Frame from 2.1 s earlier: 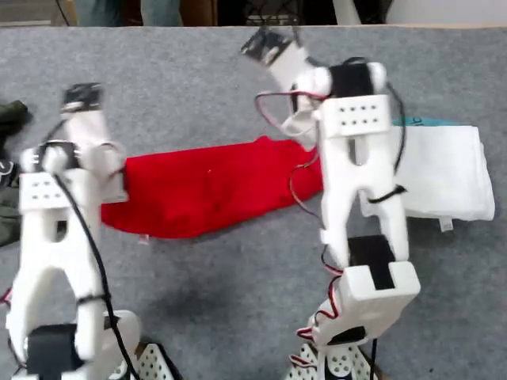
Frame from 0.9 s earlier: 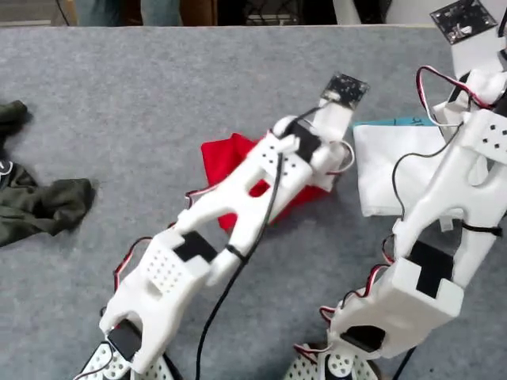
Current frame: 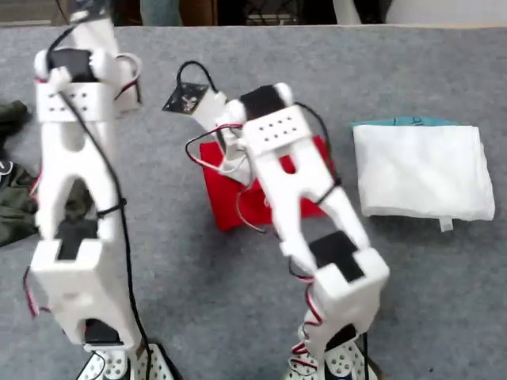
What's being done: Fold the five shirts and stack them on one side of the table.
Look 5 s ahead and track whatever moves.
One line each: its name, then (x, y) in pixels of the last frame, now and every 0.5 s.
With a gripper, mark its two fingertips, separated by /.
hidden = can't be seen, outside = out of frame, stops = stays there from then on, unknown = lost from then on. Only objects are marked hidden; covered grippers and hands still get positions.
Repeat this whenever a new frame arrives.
red shirt: (269, 181) (271, 180) (282, 171) (280, 176) stops
left gripper: (140, 117)/(127, 119) (138, 183)/(124, 186) (153, 212)/(140, 212) (185, 194)/(173, 192) (223, 161)/(215, 162) (223, 161)/(215, 162) (223, 161)/(215, 162) (221, 163)/(213, 163) (207, 172)/(196, 171) (180, 212)/(167, 210) (171, 218)/(158, 218)
right gripper: (242, 167)/(237, 180) (271, 150)/(267, 155) (333, 116)/(328, 121) (317, 127)/(308, 135) (319, 167)/(310, 176) (347, 204)/(339, 210) (328, 195)/(320, 202) (346, 203)/(336, 210) (345, 212)/(325, 219) (320, 193)/(291, 190) (313, 188)/(291, 186)

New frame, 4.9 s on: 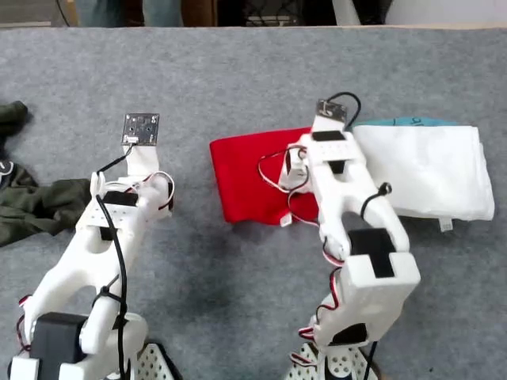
red shirt: (279, 176) (279, 170) (384, 137) (403, 149) (423, 161) (434, 168) stops
dark green printed shirt: (29, 190) (29, 190) (29, 190) (29, 190) (29, 190) (48, 184) (96, 168) (181, 202) (181, 216) (190, 214) (208, 210)
left gripper: (171, 218)/(158, 218) (171, 218)/(158, 218) (169, 220)/(156, 219) (121, 215)/(107, 217) (73, 210)/(59, 215) (79, 200)/(66, 205) (165, 184)/(158, 183) (243, 246)/(238, 241) (144, 229)/(127, 229) (114, 222)/(93, 225) (112, 224)/(91, 228)
right gripper: (313, 190)/(289, 188) (314, 172)/(306, 172) (408, 131)/(401, 130) (429, 130)/(420, 130) (451, 129)/(440, 130) (461, 124)/(448, 126) (456, 113)/(440, 114) (418, 113)/(398, 112) (254, 140)/(235, 149) (242, 150)/(227, 159) (274, 154)/(265, 160)

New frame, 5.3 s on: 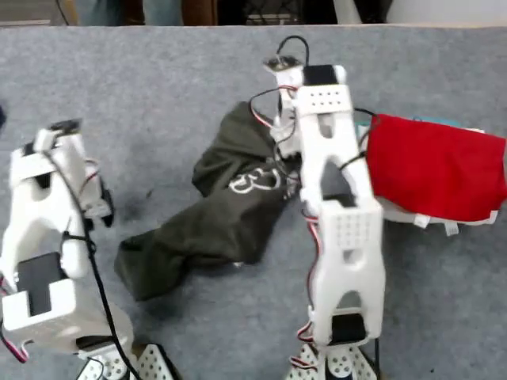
dark green printed shirt: (219, 207) (230, 215) (239, 222) (237, 225) (228, 220) (200, 196) (213, 178) (217, 180) (217, 180) (216, 174) (190, 139)
left gripper: (110, 226)/(89, 230) (139, 230)/(119, 230) (149, 233)/(131, 231) (92, 232)/(79, 234) (70, 241)/(57, 244) (70, 242)/(57, 245) (65, 243)/(53, 246) (52, 248)/(40, 254) (25, 259)/(14, 266) (18, 261)/(8, 268) (21, 257)/(10, 265)
right gripper: (294, 157)/(288, 160) (313, 171)/(307, 175) (310, 183)/(302, 188) (232, 186)/(219, 192) (210, 156)/(203, 159) (193, 56)/(186, 60) (275, 71)/(263, 73) (240, 118)/(225, 126) (179, 160)/(168, 173) (168, 150)/(161, 158) (138, 79)/(132, 84)

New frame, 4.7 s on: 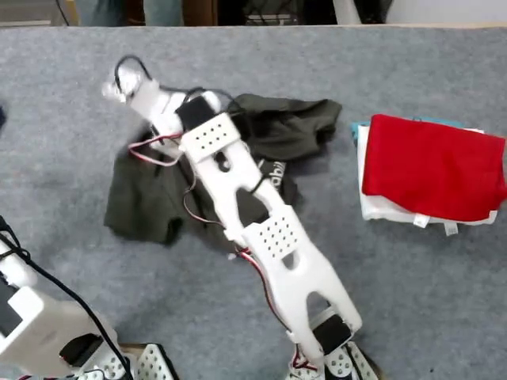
dark green printed shirt: (215, 170) (173, 119) (93, 95) (185, 135) (218, 154) (218, 153) (218, 152) (217, 153) (217, 157) (228, 171) (246, 184)
left gripper: (18, 261)/(8, 268) (22, 255)/(12, 262) (35, 245)/(23, 252) (66, 221)/(49, 223) (109, 222)/(94, 213) (153, 216)/(138, 204) (179, 212)/(167, 204) (164, 211)/(157, 209) (136, 228)/(125, 225) (113, 260)/(98, 257) (109, 268)/(96, 264)
right gripper: (166, 140)/(161, 146) (120, 38)/(113, 44) (97, 6)/(90, 12) (221, 35)/(213, 40) (305, 102)/(299, 105) (319, 111)/(313, 115) (323, 113)/(317, 116) (322, 111)/(315, 115) (310, 121)/(304, 126) (323, 156)/(316, 162) (359, 178)/(352, 184)

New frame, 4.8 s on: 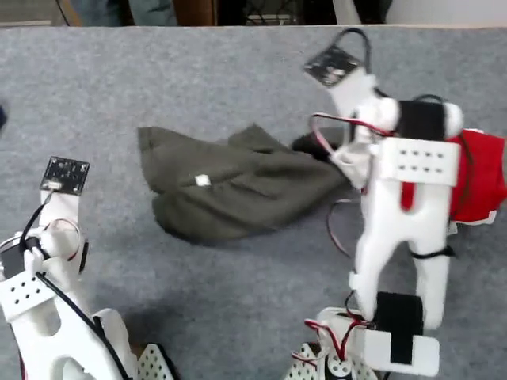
dark green printed shirt: (242, 183) (251, 187) (251, 189) (248, 190) (248, 190) (248, 190) (248, 190) (249, 179) (227, 185) (219, 196) (230, 230)
left gripper: (88, 272)/(74, 272) (141, 262)/(127, 252) (164, 247)/(151, 232) (172, 228)/(162, 213) (180, 220)/(173, 204) (182, 218)/(177, 209) (183, 218)/(178, 213) (146, 199)/(141, 194) (104, 221)/(99, 216) (96, 230)/(92, 226) (95, 237)/(90, 233)
right gripper: (357, 179)/(351, 184) (361, 177)/(354, 182) (340, 170)/(334, 175) (328, 162)/(322, 168) (330, 159)/(324, 165) (331, 158)/(325, 164) (331, 158)/(325, 164) (342, 134)/(336, 138) (308, 153)/(302, 157) (292, 197)/(286, 200) (319, 251)/(312, 255)

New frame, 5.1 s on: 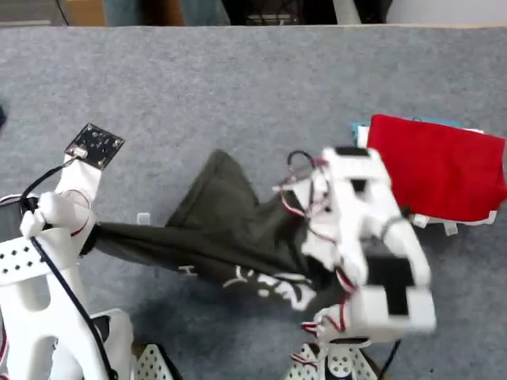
dark green printed shirt: (233, 238) (226, 215) (206, 141) (212, 151) (212, 164) (215, 211) (213, 226) stops
left gripper: (94, 239)/(90, 235) (67, 189)/(62, 186) (51, 85)/(45, 86) (87, 131)/(81, 133) (85, 148)/(79, 150) (66, 171)/(59, 173) (44, 188)/(38, 192) (44, 192)/(38, 195) (51, 189)/(45, 192) (55, 187)/(49, 191) (55, 186)/(50, 189)
right gripper: (326, 263)/(319, 266) (347, 216)/(341, 221) (303, 112)/(296, 115) (280, 117)/(273, 120) (262, 181)/(255, 183) (280, 241)/(273, 243) (314, 237)/(301, 245) (269, 159)/(253, 171) (243, 150)/(228, 159) (231, 146)/(221, 152) (231, 146)/(224, 150)

